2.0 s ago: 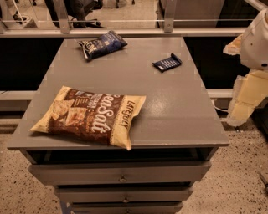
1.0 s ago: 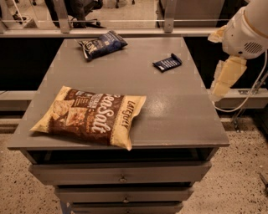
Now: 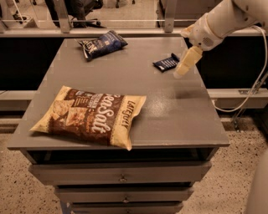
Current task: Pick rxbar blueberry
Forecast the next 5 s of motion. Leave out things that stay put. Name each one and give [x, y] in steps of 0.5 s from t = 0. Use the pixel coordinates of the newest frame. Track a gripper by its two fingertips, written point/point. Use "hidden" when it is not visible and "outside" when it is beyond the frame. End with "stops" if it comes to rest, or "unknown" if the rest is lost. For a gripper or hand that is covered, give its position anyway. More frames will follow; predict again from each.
small dark blue RXBAR blueberry bar: [167, 63] [167, 63] [167, 63] [167, 63] [167, 63] [167, 62] [166, 61] [166, 58] [168, 48] [159, 86] [155, 99]
robot gripper: [177, 76]/[181, 33] [169, 71]/[181, 37] [164, 71]/[181, 42] [161, 73]/[178, 47] [159, 72]/[174, 53] [159, 70]/[172, 54] [160, 68]/[170, 54] [161, 65]/[171, 50] [165, 56]/[174, 34] [176, 31]/[178, 23] [176, 23]/[177, 18]

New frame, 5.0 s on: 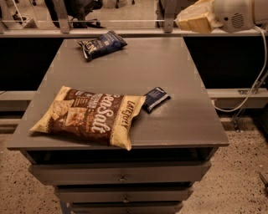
robot gripper: [176, 23]/[177, 18] [186, 32]/[188, 22] [191, 48]/[198, 19] [197, 66]/[207, 12] [199, 74]/[207, 16] [192, 82]/[200, 28] [183, 93]/[189, 42] [177, 100]/[181, 53] [171, 106]/[173, 62] [165, 111]/[166, 70] [160, 113]/[161, 74]

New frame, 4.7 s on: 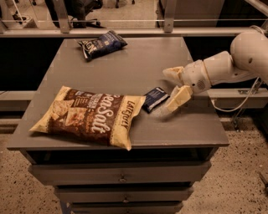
small dark blue RXBAR blueberry bar: [155, 99] [155, 99] [155, 98] [153, 96] [156, 91] stops
robot gripper: [162, 112]/[164, 72] [158, 114]/[159, 75] [154, 110]/[157, 76] [150, 104]/[156, 76] [147, 96]/[155, 77] [149, 95]/[153, 78] stops

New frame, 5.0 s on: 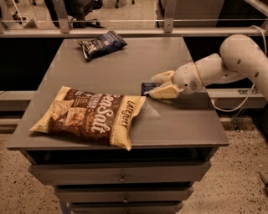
robot gripper: [149, 94]/[152, 79] [149, 94]/[151, 79] [149, 94]/[151, 79] [149, 94]/[151, 79] [152, 102]/[151, 79] [156, 110]/[153, 77] [163, 109]/[160, 70] [166, 108]/[165, 66] [164, 108]/[164, 67] [161, 108]/[162, 69] [156, 103]/[158, 74]

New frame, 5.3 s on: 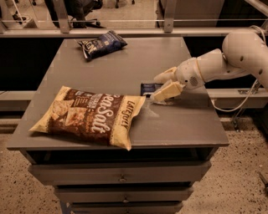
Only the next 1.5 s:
small dark blue RXBAR blueberry bar: [157, 90] [159, 88] [162, 85] [163, 83]
robot gripper: [151, 99]/[155, 79] [154, 94]/[157, 77] [157, 89]/[160, 74] [160, 86]/[162, 73]

